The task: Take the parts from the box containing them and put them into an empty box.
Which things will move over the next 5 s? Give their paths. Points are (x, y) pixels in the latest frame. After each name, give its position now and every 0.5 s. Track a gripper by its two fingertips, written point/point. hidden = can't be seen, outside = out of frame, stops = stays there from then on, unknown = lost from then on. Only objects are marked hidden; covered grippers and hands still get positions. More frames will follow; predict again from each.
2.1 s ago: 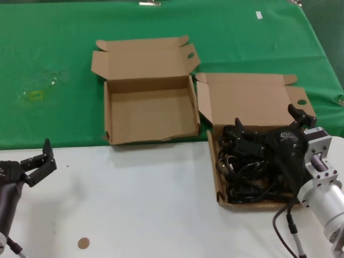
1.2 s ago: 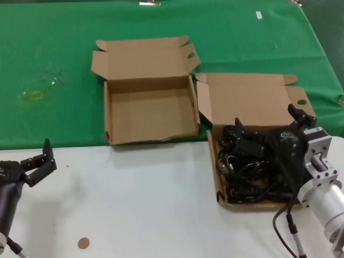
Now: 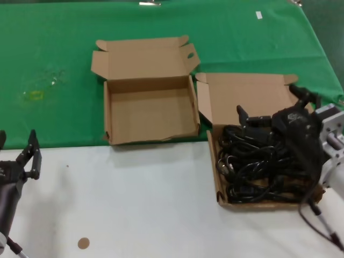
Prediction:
bundled black power cord: (263, 166) (263, 166) (263, 166) (263, 166) (263, 166) (264, 166) (263, 165) (253, 150) (234, 119) (175, 101) (145, 97)
robot's left gripper: (4, 137)/(36, 135) (15, 134)/(26, 133) (19, 133)/(23, 133) stops
robot's right gripper: (241, 109)/(291, 88) (238, 127)/(274, 85) (261, 164)/(271, 109) (280, 182)/(276, 129) (274, 179)/(269, 134) (269, 179)/(265, 149) (266, 170)/(264, 158) (267, 162)/(265, 154) (242, 125)/(240, 117) (182, 104)/(181, 97) (146, 103)/(145, 96)

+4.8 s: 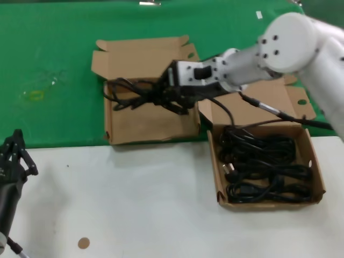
bundled black power cord: (145, 95) (145, 99) (144, 113) stops
robot's left gripper: (19, 133)/(23, 133) (19, 133)/(23, 133) (19, 133)/(23, 133) (19, 133)/(23, 133) (19, 134)/(23, 133) (13, 134)/(28, 134) (3, 137)/(36, 135) outside/(46, 138) outside/(49, 140) stops
robot's right gripper: (153, 100)/(152, 93) (151, 104)/(150, 97) (153, 103)/(152, 93) (153, 102)/(152, 82) (153, 110)/(153, 70) (142, 117)/(153, 69) (146, 117)/(172, 71) (168, 114)/(206, 79) (205, 116)/(252, 93) (240, 121)/(291, 108) (240, 122)/(291, 108)

